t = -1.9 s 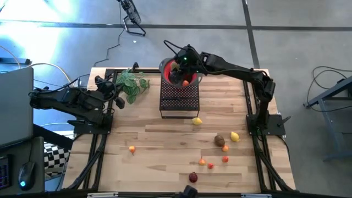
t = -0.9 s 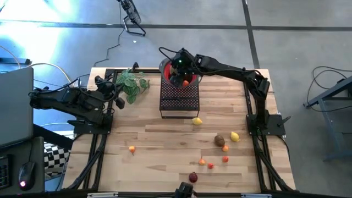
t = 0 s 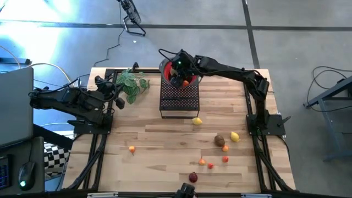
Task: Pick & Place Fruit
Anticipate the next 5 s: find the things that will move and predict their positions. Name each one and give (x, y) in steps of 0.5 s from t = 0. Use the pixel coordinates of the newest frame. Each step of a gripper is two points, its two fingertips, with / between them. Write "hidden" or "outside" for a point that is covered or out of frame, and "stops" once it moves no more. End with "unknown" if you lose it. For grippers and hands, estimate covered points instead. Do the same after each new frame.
greenish-brown kiwi: (175, 72) (176, 74) (178, 76) (179, 78) stops
robot's right gripper: (172, 76)/(177, 70) (172, 76)/(177, 69) (172, 75)/(178, 67) (173, 72)/(179, 63) (184, 78)/(190, 68) (198, 91)/(205, 83) (209, 101)/(218, 96) (209, 114)/(219, 109) (218, 129)/(228, 124) (219, 139)/(229, 135) (216, 141)/(225, 137)

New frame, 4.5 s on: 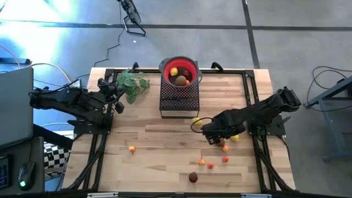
robot's right gripper: (219, 139)/(229, 135) (216, 141)/(225, 137) (216, 142)/(225, 138) (213, 140)/(222, 137) (211, 141)/(221, 139) (212, 141)/(221, 140) (212, 140)/(222, 139) (212, 141)/(222, 141) (213, 141)/(221, 141) (213, 141)/(221, 141) (210, 144)/(218, 142)

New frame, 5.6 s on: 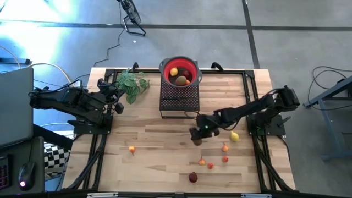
dark brown kiwi: (197, 140) (184, 136) (176, 127) (169, 108) (171, 82) (177, 65) (176, 66) (176, 69) (176, 71) (177, 72) (180, 72)
robot's right gripper: (191, 140)/(197, 139) (179, 135)/(183, 135) (173, 127)/(174, 127) (166, 108)/(165, 106) (165, 81)/(169, 77) (174, 63)/(181, 59) (171, 66)/(178, 63) (171, 69)/(178, 64) (171, 70)/(178, 65) (170, 70)/(178, 64) (174, 69)/(182, 62)

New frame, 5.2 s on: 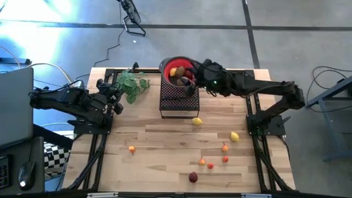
robot's right gripper: (180, 78)/(186, 70) (192, 109)/(197, 99) (197, 123)/(202, 113) (203, 131)/(208, 123) (203, 135)/(209, 126) (200, 134)/(205, 126) (195, 132)/(201, 125) (192, 126)/(200, 121) (192, 126)/(199, 120) (194, 127)/(200, 121) (201, 131)/(207, 124)

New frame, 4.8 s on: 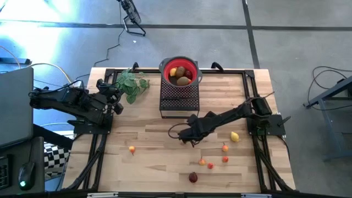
robot's right gripper: (199, 128)/(205, 122) (203, 130)/(209, 123) (205, 134)/(209, 129) (204, 131)/(206, 128) (202, 124)/(204, 121) (197, 127)/(202, 119) (193, 127)/(199, 118) (192, 127)/(197, 119) (193, 126)/(197, 120) (193, 126)/(197, 120) (192, 131)/(195, 126)

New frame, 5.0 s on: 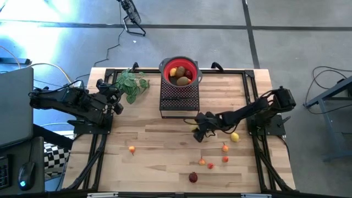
yellow lemon: (194, 127) (188, 127) (182, 111) (184, 82) (187, 63) (186, 62) (186, 66) (186, 69) (186, 70) (185, 70) (189, 74)
robot's right gripper: (192, 131)/(195, 126) (185, 130)/(188, 125) (179, 114)/(182, 108) (179, 83)/(185, 77) (183, 64)/(189, 61) (179, 67)/(184, 63) (182, 68)/(188, 64) (184, 73)/(189, 67) (186, 75)/(190, 69) (183, 73)/(187, 67) (183, 75)/(189, 66)

